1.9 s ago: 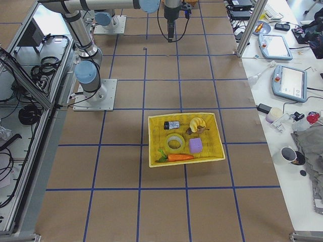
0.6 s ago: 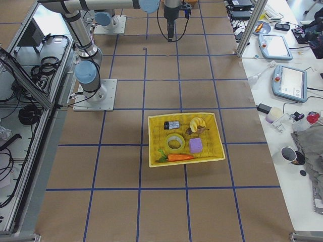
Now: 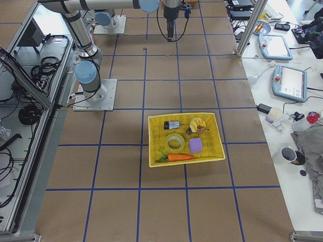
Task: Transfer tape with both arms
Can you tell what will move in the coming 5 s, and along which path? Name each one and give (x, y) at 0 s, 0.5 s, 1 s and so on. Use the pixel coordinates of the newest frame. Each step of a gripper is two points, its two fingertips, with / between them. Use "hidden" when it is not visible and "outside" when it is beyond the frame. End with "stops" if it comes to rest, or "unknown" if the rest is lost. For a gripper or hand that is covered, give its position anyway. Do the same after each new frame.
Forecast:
yellow tape roll: (175, 144) (175, 144) (175, 144) (175, 144) (175, 144) (175, 144) (175, 144) (175, 144) (173, 142) (170, 142) (168, 142)
toy carrot: (176, 157) (176, 157) (176, 157) (176, 157) (176, 157) (176, 157) (176, 157) (176, 157) (173, 156) (168, 155) (166, 156)
left gripper: (170, 42)/(170, 40) (170, 42)/(170, 40) (170, 42)/(170, 40) (173, 51)/(174, 48) (176, 60)/(178, 56) (178, 81)/(181, 76) (178, 127)/(181, 123) (176, 146)/(179, 142) (172, 150)/(175, 145) (169, 145)/(171, 141) (168, 138)/(170, 136)

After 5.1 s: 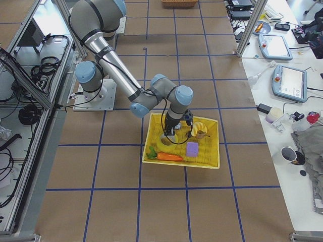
yellow tape roll: (167, 142) (174, 112) (181, 82) (184, 63) (182, 55) (180, 53) stops
left gripper: (168, 137)/(170, 135) (175, 107)/(176, 105) (181, 77)/(182, 75) (184, 58)/(185, 56) (183, 51)/(184, 49) (181, 48)/(182, 46) (180, 46)/(181, 44) (180, 47)/(181, 44) (180, 47)/(180, 44) (178, 46)/(178, 43) (174, 43)/(175, 41)

